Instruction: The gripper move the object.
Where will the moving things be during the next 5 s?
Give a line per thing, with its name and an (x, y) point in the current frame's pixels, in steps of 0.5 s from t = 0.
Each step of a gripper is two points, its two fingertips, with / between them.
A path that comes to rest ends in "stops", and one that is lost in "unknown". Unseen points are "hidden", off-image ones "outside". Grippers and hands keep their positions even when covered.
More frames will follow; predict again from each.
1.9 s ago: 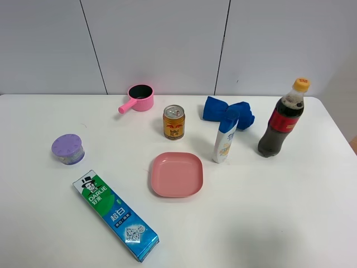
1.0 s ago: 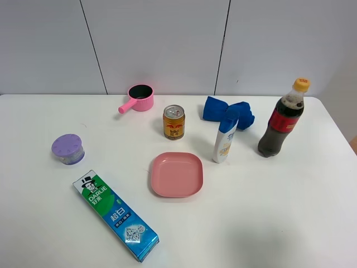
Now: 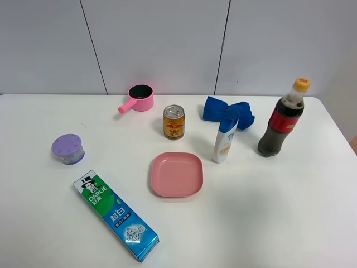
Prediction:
black robot gripper: outside (337, 127)/(339, 120) (319, 147)/(321, 139) (306, 154)/(308, 145) (299, 153)/(300, 142) (298, 145)/(299, 133) (296, 145)/(297, 131) (293, 148)/(291, 132) (290, 150)/(287, 133) stops

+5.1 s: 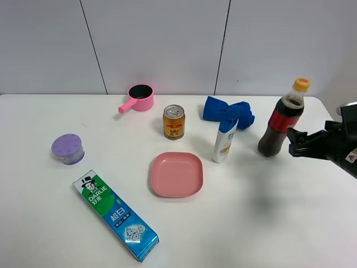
cola bottle with yellow cap: (283, 121) (283, 121) (283, 119) (283, 117) (281, 118) (281, 117) (281, 117) (297, 101) (312, 84) (283, 46) (229, 31)
black robot gripper: (289, 148)/(288, 131) (278, 151)/(277, 136) (275, 144)/(275, 128) (274, 136)/(273, 120) (271, 137)/(268, 120) (271, 137)/(268, 120) (272, 136)/(269, 120) (286, 121)/(283, 104) (299, 106)/(296, 89) (269, 59)/(269, 44) (216, 39)/(220, 27)

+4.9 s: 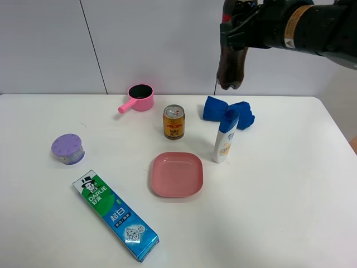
cola bottle with yellow cap: (235, 31) (200, 35) (171, 36) (147, 37) (115, 69) (109, 86) (109, 101) (112, 117) (111, 122) (110, 123) (108, 125)
black robot gripper: (222, 38)/(226, 26) (184, 41)/(191, 29) (155, 44)/(162, 31) (132, 52)/(136, 36) (100, 98)/(102, 78) (96, 116)/(97, 95) (96, 130)/(98, 109) (100, 143)/(101, 123) (99, 148)/(100, 128) (96, 144)/(94, 122) (91, 145)/(89, 124)

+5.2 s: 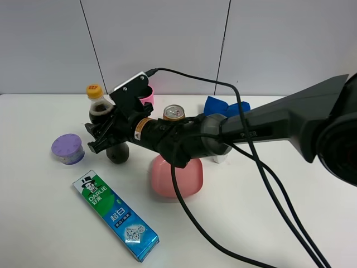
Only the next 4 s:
black robot gripper: (90, 147)/(88, 127) (110, 160)/(107, 138) (131, 138)/(125, 110) (208, 69)/(191, 39) outside outside outside outside outside

